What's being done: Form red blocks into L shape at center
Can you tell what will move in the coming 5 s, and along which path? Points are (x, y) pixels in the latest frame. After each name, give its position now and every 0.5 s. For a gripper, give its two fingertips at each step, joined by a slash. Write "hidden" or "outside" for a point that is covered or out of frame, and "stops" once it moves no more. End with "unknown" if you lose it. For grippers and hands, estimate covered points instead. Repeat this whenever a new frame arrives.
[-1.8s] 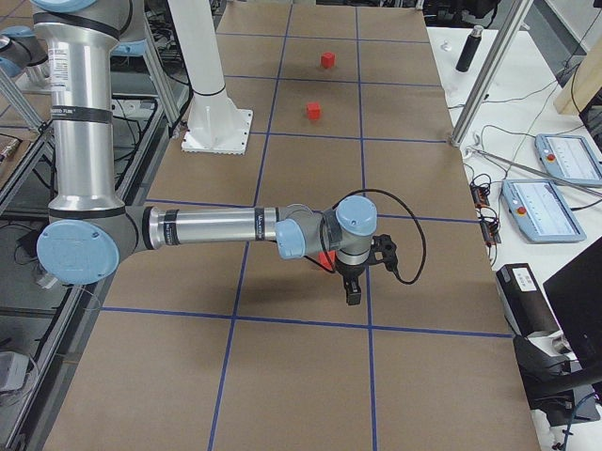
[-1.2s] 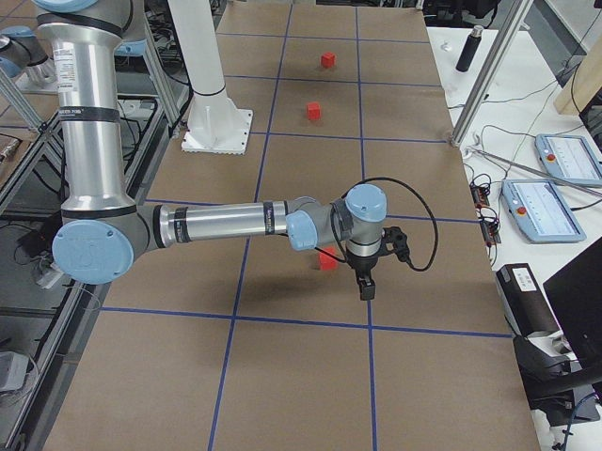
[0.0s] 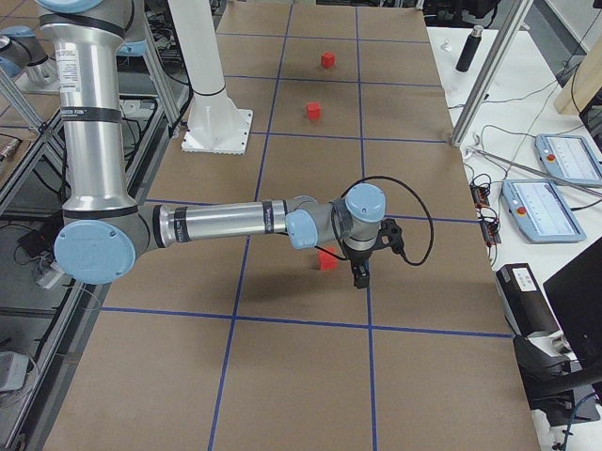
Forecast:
red cube block: (327, 259) (327, 259) (327, 259) (328, 257) (330, 249) (331, 242) (332, 214) (333, 174) (334, 134) (331, 131) (327, 132)
robot's right gripper: (349, 254)/(357, 283) (331, 245)/(342, 270) (324, 243)/(331, 267) (323, 243)/(330, 267) (325, 247)/(332, 269) (327, 246)/(331, 260) (342, 205)/(345, 218) (342, 157)/(342, 167) (337, 127)/(336, 136) (329, 124)/(327, 133) (326, 128)/(325, 136)

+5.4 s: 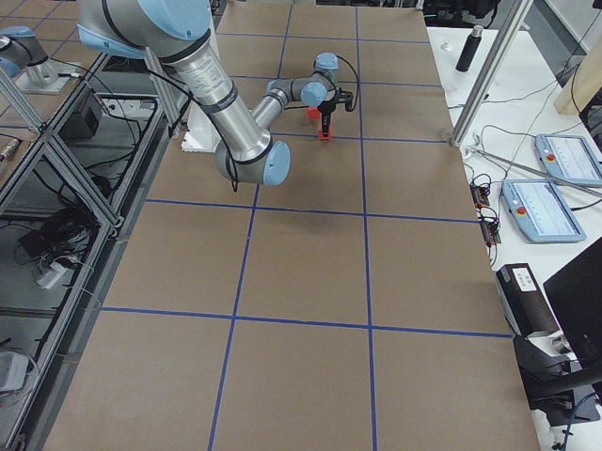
red cube block: (313, 111) (313, 111) (313, 111) (313, 111) (313, 111) (314, 111) (319, 109) (324, 107) (327, 106) hidden hidden
robot's left gripper: outside/(342, 3) outside/(342, 3) (342, 15)/(343, 21) (320, 65)/(324, 74) (308, 95)/(314, 106) (307, 99)/(313, 111) (308, 101)/(313, 112) (312, 103)/(315, 109) (335, 102)/(336, 109) (349, 116)/(349, 123) (342, 125)/(342, 133)
robot's right gripper: (326, 128)/(325, 136) (326, 123)/(326, 136) (338, 121)/(338, 137) (350, 147)/(351, 167) (351, 152)/(353, 172) (351, 154)/(353, 174) (350, 155)/(352, 175) stops

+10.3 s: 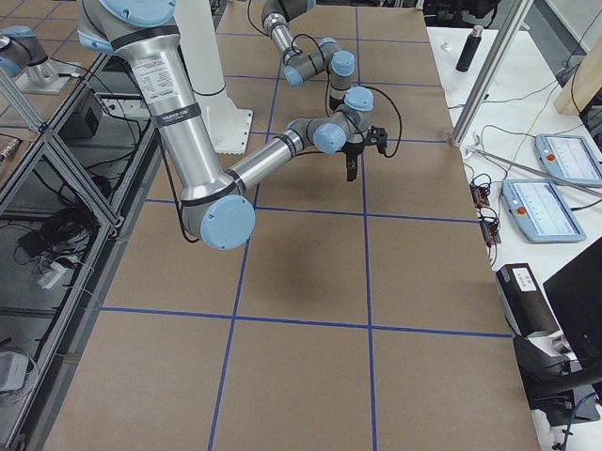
robot's left gripper: (335, 124)/(335, 132) (335, 124)/(335, 133) (334, 123)/(334, 134) (335, 118)/(335, 132) (340, 99)/(341, 112) (347, 67)/(343, 78) (347, 47)/(337, 55) (338, 43)/(327, 51) (335, 47)/(325, 55) (333, 50)/(324, 58) (333, 53)/(325, 59)

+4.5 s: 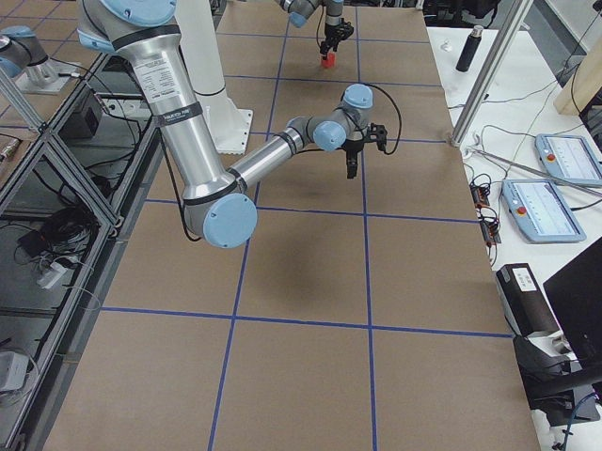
red cube block: (327, 60) (327, 60) (329, 58) (334, 51) (336, 60) (338, 84) (339, 107) hidden hidden hidden hidden
robot's left gripper: (333, 50)/(324, 58) (333, 52)/(324, 59) (332, 55)/(326, 60) (339, 47)/(334, 52) (337, 47)/(338, 53) (334, 81)/(340, 88) (335, 103)/(346, 107) (339, 111)/(350, 112) (338, 112)/(349, 113) stops

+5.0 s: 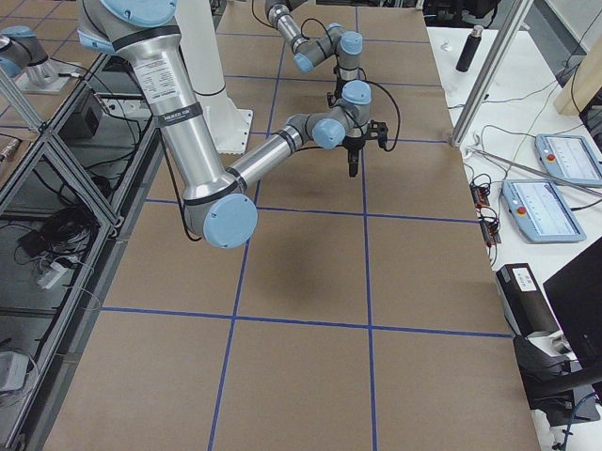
robot's left gripper: (335, 114)/(346, 114) (334, 115)/(345, 115) (332, 115)/(344, 116) (331, 116)/(343, 116) (330, 116)/(343, 117) (326, 114)/(345, 114) (315, 104)/(334, 107) (310, 110)/(329, 114) stops

